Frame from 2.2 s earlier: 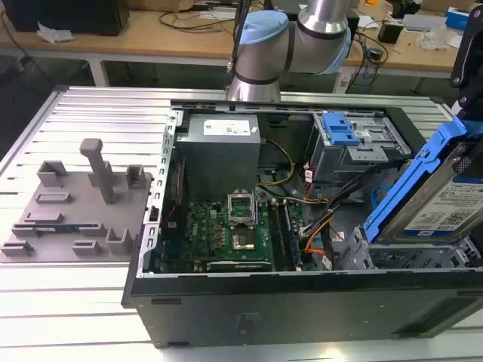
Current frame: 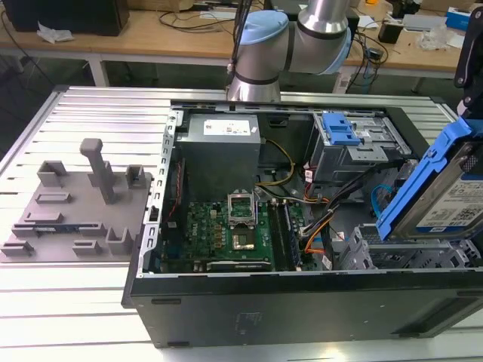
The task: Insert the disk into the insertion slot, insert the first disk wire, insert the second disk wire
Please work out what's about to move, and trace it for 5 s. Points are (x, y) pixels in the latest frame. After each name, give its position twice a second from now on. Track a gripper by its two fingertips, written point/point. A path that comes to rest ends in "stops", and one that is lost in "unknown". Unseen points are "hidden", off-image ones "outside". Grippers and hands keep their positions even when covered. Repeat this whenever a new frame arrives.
hard drive in blue caddy: (458, 183) (454, 178) (447, 172) (442, 170) (441, 173) (440, 174) (439, 175) (439, 175) (439, 176) stops
gripper: (458, 147)/(475, 169) (451, 140)/(468, 161) (442, 133)/(457, 152) (440, 135)/(455, 154) (438, 138)/(452, 157) (437, 140)/(451, 159) (436, 141)/(450, 160) (436, 141)/(450, 160) (436, 142)/(450, 161) stops

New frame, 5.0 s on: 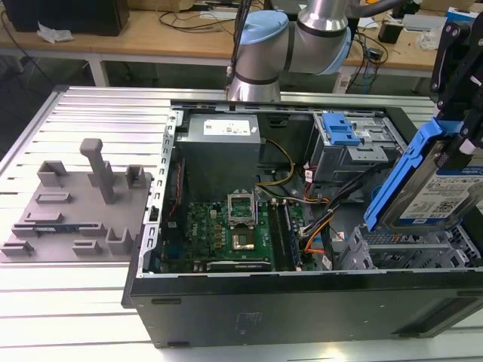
hard drive in blue caddy: (438, 179) (437, 180) (436, 182) (436, 183) (435, 184) (434, 187) (433, 190) (431, 193) (430, 196) (428, 199) (426, 203)
gripper: (434, 145)/(448, 164) (433, 147)/(447, 166) (432, 149)/(445, 168) (432, 150)/(445, 170) (431, 152)/(445, 172) (431, 154)/(444, 174) (430, 157)/(443, 176) (429, 160)/(441, 179) (427, 162)/(440, 182) (425, 166)/(438, 185) (423, 170)/(435, 189)

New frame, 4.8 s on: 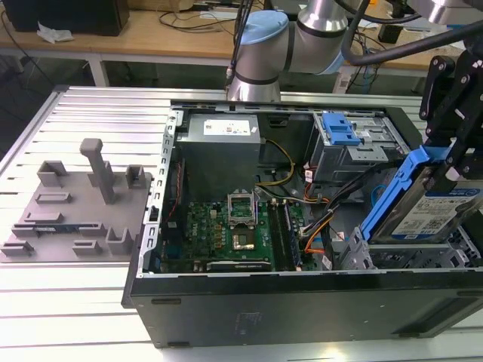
hard drive in blue caddy: (427, 201) (424, 205) (422, 211) (419, 217) (398, 246) (389, 258) stops
gripper: (424, 168)/(436, 188) (421, 172)/(433, 192) (418, 178)/(430, 198) (416, 185)/(427, 204) (414, 180)/(431, 209) (414, 181)/(431, 210) (414, 181)/(431, 211) stops

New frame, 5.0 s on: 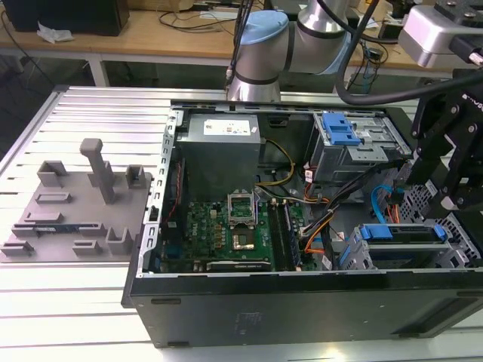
gripper: (416, 183)/(433, 214) (413, 180)/(431, 209) (414, 182)/(433, 210) (414, 182)/(433, 210) (416, 185)/(437, 212) (415, 181)/(437, 205) (408, 163)/(428, 184) (426, 161)/(447, 180) (438, 162)/(461, 181) (444, 166)/(466, 185) (442, 168)/(462, 186)

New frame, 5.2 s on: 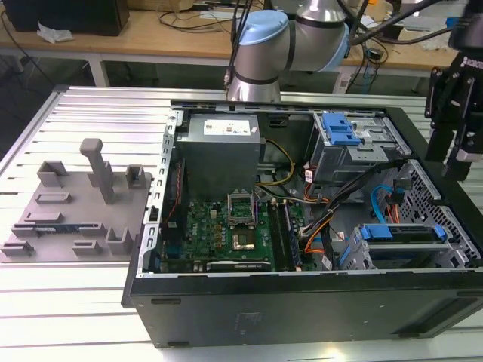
gripper: (439, 165)/(457, 183) (427, 151)/(443, 165) (422, 150)/(438, 161) (422, 155)/(432, 162) (416, 156)/(423, 161) (412, 158)/(419, 163) (410, 157)/(417, 162) (409, 155)/(416, 159) (409, 158)/(417, 161) (407, 157)/(419, 162) (404, 162)/(416, 167)

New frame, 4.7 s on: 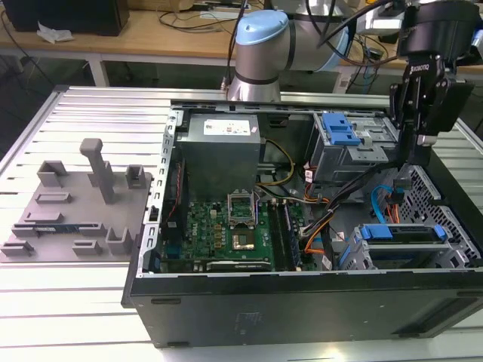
gripper: (406, 158)/(419, 164) (403, 164)/(415, 169) (402, 168)/(414, 174) (402, 172)/(414, 179) (404, 175)/(415, 181) (403, 178)/(413, 183) (402, 180)/(413, 185) (405, 182)/(416, 186) (407, 184)/(415, 187) (405, 184)/(413, 187) (403, 181)/(411, 184)

